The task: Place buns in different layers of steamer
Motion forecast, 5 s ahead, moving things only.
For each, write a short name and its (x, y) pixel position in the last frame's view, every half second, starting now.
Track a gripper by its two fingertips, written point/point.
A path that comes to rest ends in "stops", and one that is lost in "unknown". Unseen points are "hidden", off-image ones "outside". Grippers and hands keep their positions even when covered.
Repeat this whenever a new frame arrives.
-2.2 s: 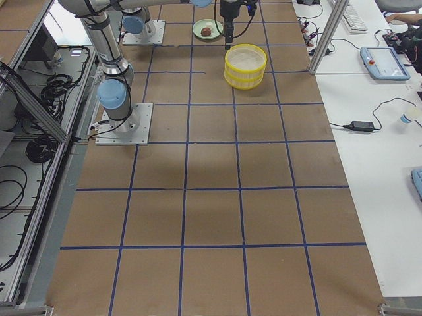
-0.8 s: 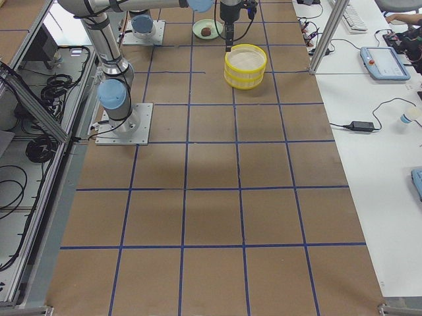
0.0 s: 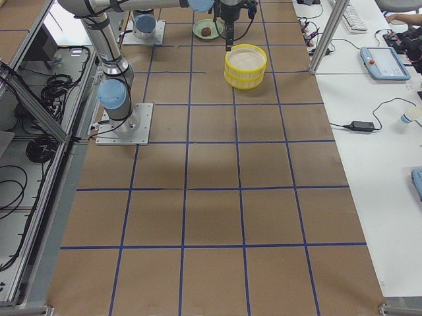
yellow steamer layer: (245, 63) (245, 63) (245, 63) (245, 63) (245, 62) (246, 62) (247, 61) (247, 57) (248, 69) (249, 83) (249, 92)
robot's left gripper: (208, 17)/(213, 24) (207, 19)/(213, 26) (206, 21)/(212, 27) (208, 24)/(210, 27) (211, 23)/(211, 23) (214, 15)/(214, 15) (220, 7)/(220, 7) (225, 3)/(226, 3) (229, 8)/(229, 8) (230, 19)/(230, 19) (239, 33)/(239, 33)
robot's right gripper: (227, 37)/(228, 50) (228, 37)/(229, 50) (239, 40)/(240, 53) (245, 56)/(246, 67) (246, 67)/(248, 78) (247, 71)/(248, 76) (248, 72)/(249, 73) (250, 71)/(250, 72) (254, 93)/(254, 94) (253, 103)/(253, 104) (252, 104)/(252, 105)

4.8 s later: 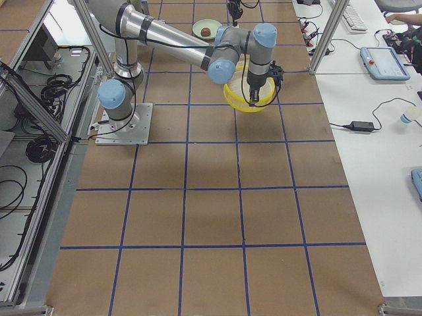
yellow steamer layer: (249, 92) (249, 92) (250, 89) (251, 86) (250, 65) (248, 56) (247, 58) (246, 60) stops
robot's left gripper: (235, 27)/(235, 27) (244, 41)/(244, 41) (248, 50)/(249, 51) (243, 33)/(248, 39) (229, 18)/(232, 25) (213, 17)/(215, 25) (207, 18)/(208, 27) (205, 18)/(207, 27) (205, 24)/(207, 33) stops
robot's right gripper: (252, 104)/(252, 105) (252, 104)/(252, 105) (252, 104)/(252, 105) (252, 99)/(252, 101) (249, 77)/(249, 79) (245, 68)/(245, 69) (245, 72)/(245, 73) (244, 72)/(244, 73) (244, 72)/(244, 73) (244, 73)/(243, 74) (246, 65)/(245, 71)

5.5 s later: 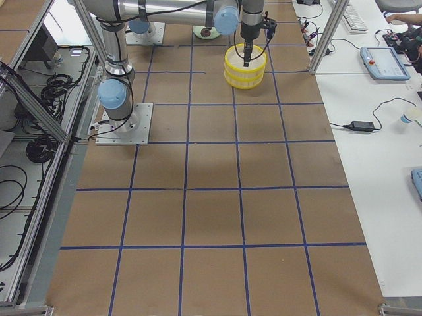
brown bun: (206, 31) (207, 31) hidden hidden hidden hidden (258, 61) stops
robot's left gripper: (204, 24)/(205, 32) (204, 28)/(205, 30) (213, 21)/(213, 21) (226, 9)/(226, 9) (234, 13)/(234, 13) (247, 36)/(247, 36) (249, 36)/(250, 39) (237, 6)/(238, 12) outside outside outside
robot's right gripper: (245, 51)/(244, 63) (223, 32)/(223, 45) (222, 42)/(223, 54) (224, 41)/(224, 53) stops

